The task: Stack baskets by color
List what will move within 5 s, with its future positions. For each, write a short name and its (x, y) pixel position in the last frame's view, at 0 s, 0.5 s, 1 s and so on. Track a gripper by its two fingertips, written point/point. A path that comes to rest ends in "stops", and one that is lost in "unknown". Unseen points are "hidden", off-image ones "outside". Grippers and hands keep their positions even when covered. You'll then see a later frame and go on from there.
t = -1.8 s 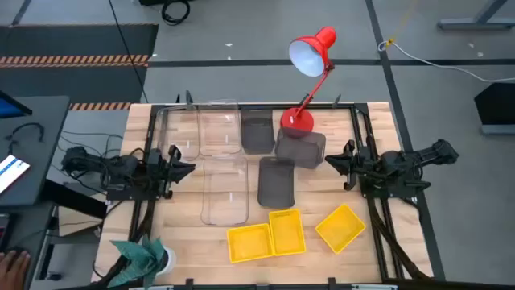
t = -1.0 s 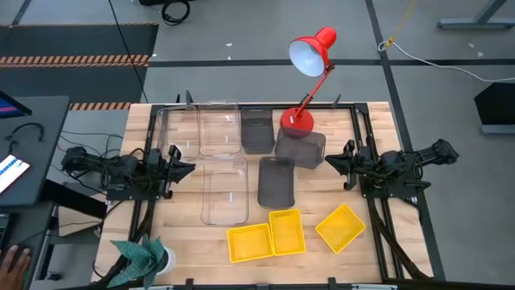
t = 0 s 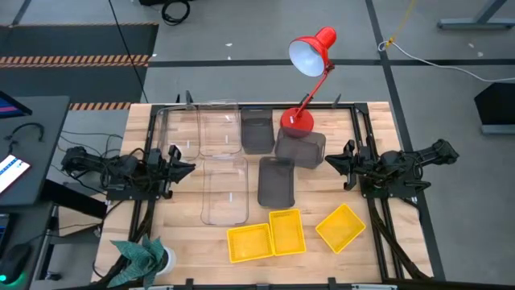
robot's right gripper: (325, 158)/(325, 156) (325, 158)/(325, 156) (325, 158)/(325, 156) (325, 157)/(325, 156) (335, 147)/(334, 146) (328, 159)/(328, 157) (306, 172)/(306, 170) (289, 189)/(289, 182) (293, 200)/(297, 193) (317, 210)/(319, 202) (312, 231)/(312, 223)

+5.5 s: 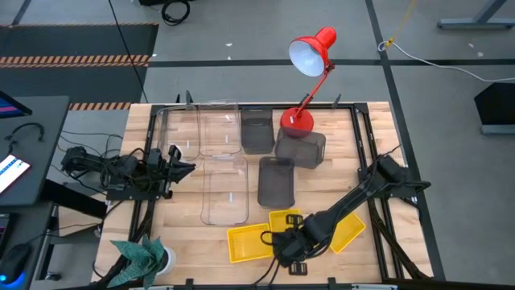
yellow basket: (287, 232) (287, 232) (286, 231) (291, 231) (304, 222) (334, 221) (336, 226) (337, 231) stops
robot's right gripper: (289, 255)/(289, 245) (287, 259)/(286, 250) (288, 258)/(288, 249) (290, 256)/(290, 255) (301, 242)/(301, 242) (326, 235)/(326, 234) (326, 242)/(326, 242) (322, 244)/(324, 242) (321, 242)/(328, 235) (294, 235)/(302, 229) (268, 233)/(275, 227)

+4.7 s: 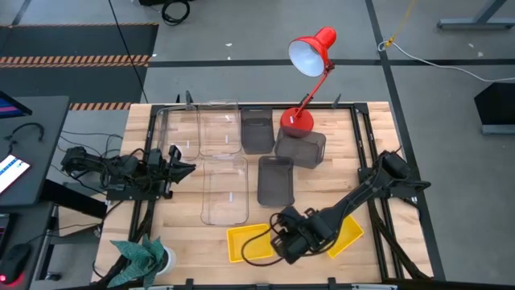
yellow basket: (250, 242) (250, 242) (250, 242) (254, 243) (261, 247) (279, 243) (312, 236) (336, 232) (334, 234) stops
robot's right gripper: (281, 234)/(289, 228) (265, 234)/(273, 228) (266, 237)/(273, 232) (269, 236)/(275, 232) (273, 235)/(273, 235) (283, 225)/(284, 225) (329, 219)/(330, 218) (355, 213)/(355, 213) (348, 219)/(349, 218) (347, 226)/(352, 222) (314, 208)/(319, 203)

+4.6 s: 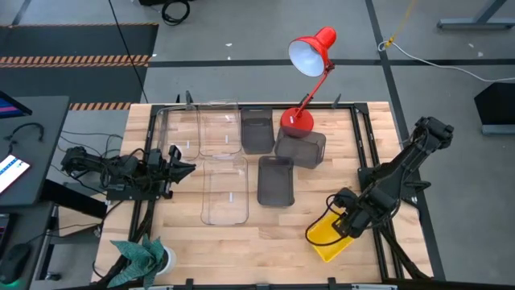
robot's right gripper: (346, 223)/(351, 218) (306, 208)/(310, 203) (277, 205)/(280, 199) (263, 195)/(264, 188) (261, 179)/(260, 171) (256, 166)/(255, 159) (266, 158)/(266, 150) (272, 156)/(272, 149) (288, 136)/(291, 130) (297, 135)/(299, 129) (298, 133)/(300, 128)

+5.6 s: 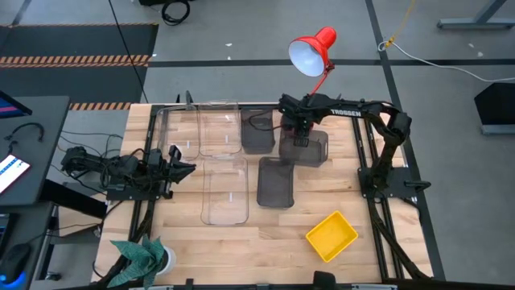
dark gray basket: (303, 147) (304, 143) (305, 139) (301, 139) (301, 138) (297, 145) (292, 159) (287, 173) (291, 180) (300, 185) (307, 187)
dark gray basket: (275, 183) (275, 183) (275, 184) (275, 184) (275, 184) (275, 185) (275, 186) (275, 187) (286, 190) (299, 188) (306, 188)
robot's right gripper: (299, 132)/(300, 127) (303, 135)/(303, 135) (303, 123)/(303, 123) (293, 120)/(293, 120) (297, 121)/(297, 121) (281, 139)/(281, 139) (273, 172)/(273, 172) (270, 183)/(270, 183) (276, 188)/(276, 188) (286, 189)/(286, 188) (292, 191)/(291, 191)

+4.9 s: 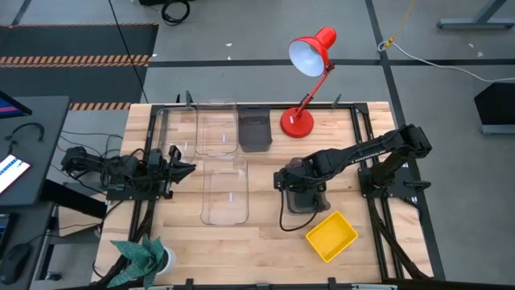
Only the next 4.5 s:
robot's right gripper: (291, 190)/(291, 190) (295, 194)/(290, 191) (293, 192)/(288, 186) (289, 185)/(286, 177) (281, 182)/(280, 175) (268, 173)/(270, 166) (257, 172)/(258, 165) (252, 163)/(254, 156) (248, 159)/(250, 152) (254, 148)/(255, 141)

